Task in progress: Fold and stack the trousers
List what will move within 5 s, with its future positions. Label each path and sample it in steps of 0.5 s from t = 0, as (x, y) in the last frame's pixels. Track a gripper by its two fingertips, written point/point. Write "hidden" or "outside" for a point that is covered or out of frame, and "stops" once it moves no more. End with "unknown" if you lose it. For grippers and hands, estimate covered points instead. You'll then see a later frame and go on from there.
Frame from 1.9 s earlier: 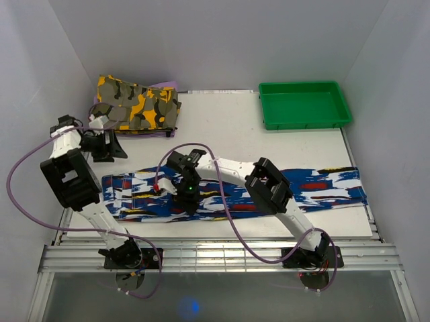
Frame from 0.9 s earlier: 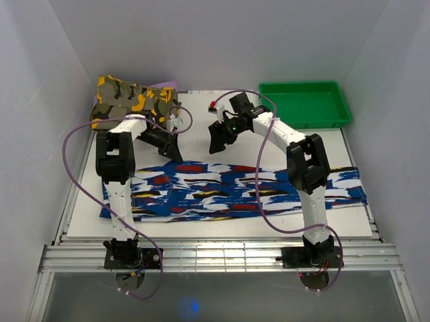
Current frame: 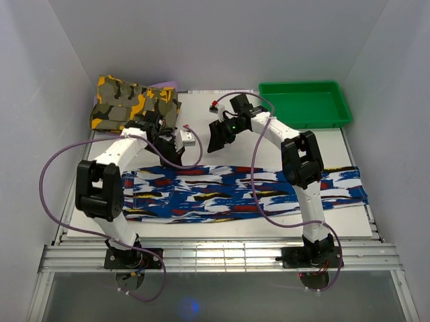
robot's left gripper: (183, 168)/(183, 168) (180, 196)/(180, 196) (181, 189)/(181, 189) (181, 183)/(181, 183) (180, 175)/(180, 175) (176, 160)/(182, 173) (188, 201)/(190, 212) (182, 199)/(186, 210) (183, 207)/(183, 207) (182, 211)/(182, 211) (179, 206)/(182, 219)
robot's right gripper: (207, 152)/(215, 147) (194, 164)/(200, 157) (192, 176)/(196, 166) (194, 169)/(195, 165) (193, 166)/(193, 166) (195, 159)/(195, 159) stops

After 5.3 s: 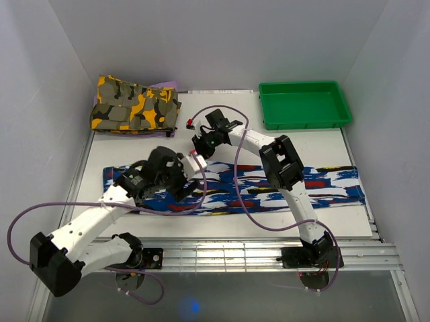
robot's left gripper: (181, 175)/(191, 193) (161, 154)/(175, 157) (163, 149)/(177, 151) (162, 140)/(177, 142) (163, 144)/(178, 145) (161, 140)/(177, 140) (163, 144)/(179, 145) (175, 162)/(190, 167) (171, 167)/(182, 172) (176, 157)/(190, 165) (174, 163)/(180, 166)
robot's right gripper: (195, 160)/(195, 160) (196, 157)/(200, 151) (198, 161)/(200, 157) (197, 178)/(197, 178) (196, 160)/(200, 149) (200, 166)/(202, 162) (202, 180)/(202, 180) (201, 189)/(201, 189) stops

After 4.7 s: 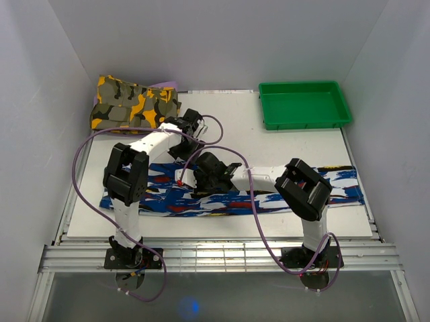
blue patterned trousers: (224, 189) (224, 188) (223, 182) (223, 181) (223, 181) (222, 181) (220, 182) (219, 182) (216, 182) stops
robot's left gripper: (176, 159)/(190, 166) (176, 161)/(178, 163) (174, 142)/(183, 147) (147, 122)/(163, 125) (134, 181)/(137, 181) (125, 188)/(126, 188) (137, 152)/(149, 153) (179, 174)/(184, 178) (174, 182)/(182, 186) (163, 181)/(174, 182) (161, 182)/(174, 181)
robot's right gripper: (200, 187)/(200, 187) (199, 188)/(199, 185) (197, 191)/(198, 172) (196, 185)/(197, 165) (236, 161)/(239, 153) (293, 185)/(296, 181) (300, 176)/(308, 168) (270, 195)/(271, 189) (279, 204)/(280, 199) (279, 202)/(279, 199) (281, 208)/(282, 200)

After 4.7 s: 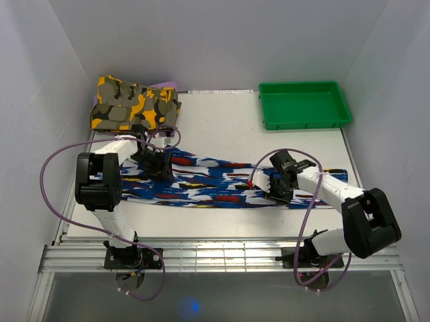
robot's left gripper: (162, 182)/(174, 181) (162, 182)/(174, 181) (162, 182)/(175, 181) (162, 183)/(175, 181) (162, 184)/(174, 181) (162, 184)/(174, 181) (167, 177)/(173, 180) (193, 198)/(194, 204) (197, 196)/(199, 203) (198, 204)/(198, 204) (197, 210)/(197, 210)
robot's right gripper: (279, 203)/(280, 197) (281, 207)/(282, 200) (280, 205)/(281, 198) (279, 201)/(279, 201) (281, 199)/(281, 199) (282, 211)/(282, 211) stops

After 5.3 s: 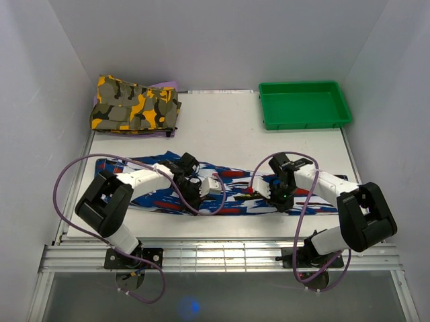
blue patterned trousers: (212, 188) (212, 188) (212, 188) (211, 186) (211, 184) (211, 184) (210, 182) (210, 179) (210, 176) (207, 170) (207, 170)
robot's left gripper: (197, 215)/(197, 215) (196, 211)/(197, 214) (198, 176)/(203, 185) (170, 171)/(180, 172) (178, 145)/(187, 148) (186, 158)/(189, 161) (183, 160)/(183, 160) (179, 158)/(179, 158) (177, 148)/(179, 148) (152, 130)/(166, 131) (148, 143)/(162, 143)
robot's right gripper: (280, 211)/(280, 211) (287, 217)/(287, 202) (311, 200)/(318, 193) (329, 207)/(339, 202) (322, 178)/(328, 173) (319, 196)/(322, 194) (337, 171)/(345, 168) (338, 185)/(344, 184) (339, 181)/(340, 181) (341, 172)/(354, 169) (325, 187)/(340, 188)

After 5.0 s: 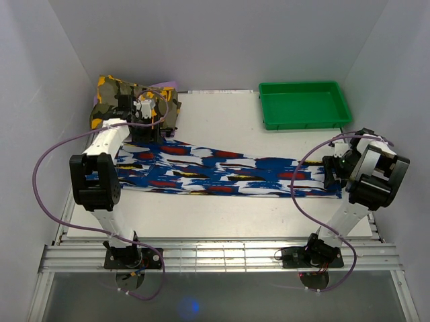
blue patterned trousers: (207, 170) (207, 170) (208, 171) (212, 172) (209, 172) (202, 171) (198, 171) (195, 171) stops
robot's left gripper: (148, 143)/(162, 143) (140, 144)/(155, 143) (121, 151)/(137, 145) (120, 173)/(135, 166) (124, 176)/(137, 171) (125, 178)/(138, 173) (126, 181)/(140, 174) (126, 181)/(141, 174) (126, 181)/(141, 174) (126, 180)/(142, 173) (162, 158)/(175, 158)
robot's right gripper: (325, 187)/(340, 187) (329, 186)/(344, 187) (333, 185)/(333, 186) (353, 183)/(354, 183) (300, 161)/(300, 161) (254, 161)/(254, 161) (226, 168)/(227, 168) (214, 167)/(214, 167) (208, 171)/(208, 171) (201, 171)/(210, 171) (228, 146)/(234, 143)

